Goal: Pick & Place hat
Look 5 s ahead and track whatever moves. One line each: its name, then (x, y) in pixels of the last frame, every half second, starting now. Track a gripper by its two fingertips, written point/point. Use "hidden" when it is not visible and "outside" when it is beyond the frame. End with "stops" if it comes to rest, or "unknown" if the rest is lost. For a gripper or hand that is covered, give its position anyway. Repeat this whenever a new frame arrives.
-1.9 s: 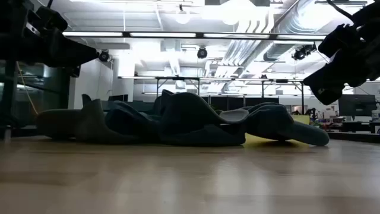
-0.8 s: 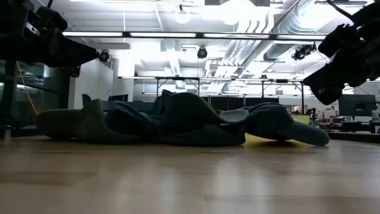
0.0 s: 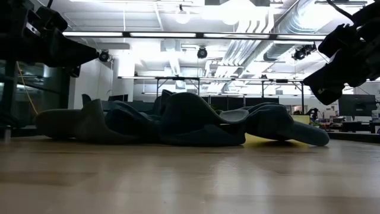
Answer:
robot's right gripper: (306, 84)/(306, 84) (306, 84)/(306, 84) (306, 84)/(306, 84) (306, 84)/(306, 84) (306, 84)/(306, 84) (303, 85)/(303, 85) (295, 86)/(295, 86) (290, 85)/(290, 85) (286, 73)/(286, 73) (273, 55)/(273, 55) (276, 74)/(272, 74)

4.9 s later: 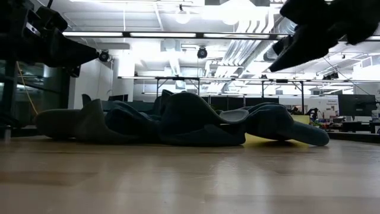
grey baseball cap: (199, 114) (199, 114) (199, 114) (199, 114) (199, 114) (198, 112) (196, 107) (192, 103) (188, 90) (183, 59) (177, 37)
dark blue baseball cap: (278, 124) (278, 124) (278, 124) (278, 124) (277, 124) (276, 123) (273, 122) (270, 124) (269, 126) stops
robot's right gripper: (273, 70)/(272, 71) (259, 106)/(245, 95) (237, 119)/(230, 102) (234, 129)/(228, 110) (230, 129)/(225, 111) (226, 122)/(224, 113) (216, 105)/(215, 104) (210, 94)/(210, 93) (210, 77)/(210, 76) (203, 33)/(203, 33) (199, 12)/(199, 12)

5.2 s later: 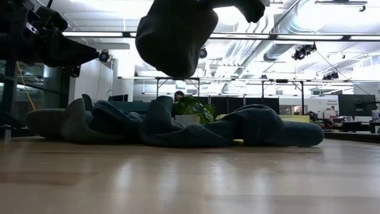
grey baseball cap: (175, 33) (168, 29) (161, 25) (151, 20) (124, 15) (107, 11) (98, 8) (79, 15) (68, 21) (64, 24) (66, 25)
robot's left gripper: (98, 58)/(95, 55) (104, 55)/(104, 51) (104, 53)/(104, 36) (104, 55)/(104, 34) (101, 60)/(103, 39) (91, 52)/(95, 28) (91, 48)/(94, 24) (89, 48)/(92, 23) (86, 51)/(90, 31) (88, 52)/(91, 34) (92, 48)/(92, 47)
robot's right gripper: (197, 9)/(197, 8) (195, 4)/(195, 4) outside outside outside outside outside (149, 2)/(149, 2) (129, 10)/(129, 9) (123, 19)/(123, 19) (125, 24)/(125, 22)

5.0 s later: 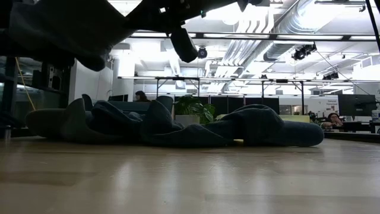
grey baseball cap: (66, 25) (71, 27) (82, 29) (95, 34) (100, 34) (119, 33) (126, 47) (133, 60) (136, 74) (133, 85) (132, 94)
robot's left gripper: (92, 48)/(92, 47) (94, 41)/(94, 40) (98, 44)/(98, 44) (103, 37)/(103, 37) (103, 32)/(103, 32) (125, 30)/(125, 30) (142, 30)/(142, 30) (138, 53)/(138, 53) (140, 76)/(140, 76) (138, 88)/(138, 87) (133, 95)/(134, 93)
robot's right gripper: (125, 24)/(125, 22) (130, 22)/(129, 14) (152, 31)/(153, 17) (198, 27)/(203, 22) (215, 30)/(220, 28) (232, 46)/(237, 43) (252, 37)/(256, 37) (261, 36)/(263, 36) stops

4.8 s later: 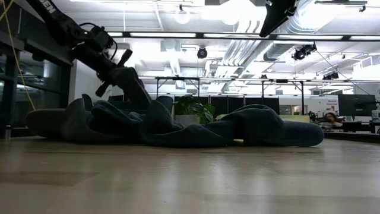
grey baseball cap: (132, 89) (131, 100) hidden hidden hidden hidden hidden hidden hidden hidden hidden
robot's left gripper: (136, 89)/(137, 88) (134, 99)/(139, 94) (131, 100)/(141, 92) (115, 88)/(127, 85) (110, 72)/(120, 69) (116, 68)/(126, 62) (141, 57)/(150, 48) (161, 56)/(170, 45) (183, 62)/(191, 49) (189, 65)/(198, 51) (191, 63)/(199, 49)
robot's right gripper: (261, 37)/(263, 38) (260, 37)/(262, 37) (261, 37)/(263, 38) (263, 38)/(264, 39) (268, 41)/(269, 41) (282, 59)/(282, 62) (308, 81)/(314, 88) (309, 101)/(320, 112) (312, 110)/(325, 120) (298, 122)/(310, 135) (291, 116)/(301, 129)

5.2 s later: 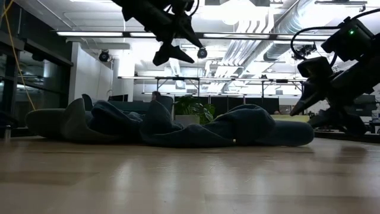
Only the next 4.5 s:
dark blue baseball cap: (261, 127) (256, 126) (252, 123) (257, 89) (267, 48) (265, 45) (260, 38) (246, 22) (240, 11) (231, 10)
robot's left gripper: (193, 61)/(201, 47) (193, 61)/(201, 47) (194, 60)/(202, 44) (200, 51)/(207, 34) (206, 41)/(212, 22) (219, 39)/(222, 20) (211, 51)/(213, 36) (206, 53)/(209, 39) (203, 54)/(205, 41) (196, 41)/(196, 27)
robot's right gripper: (291, 116)/(300, 129) (294, 120)/(295, 122) (285, 105)/(286, 105) (285, 61)/(285, 62) (296, 17)/(296, 18) (294, 13)/(294, 13) (289, 16)/(289, 16) (275, 3)/(275, 2) outside outside

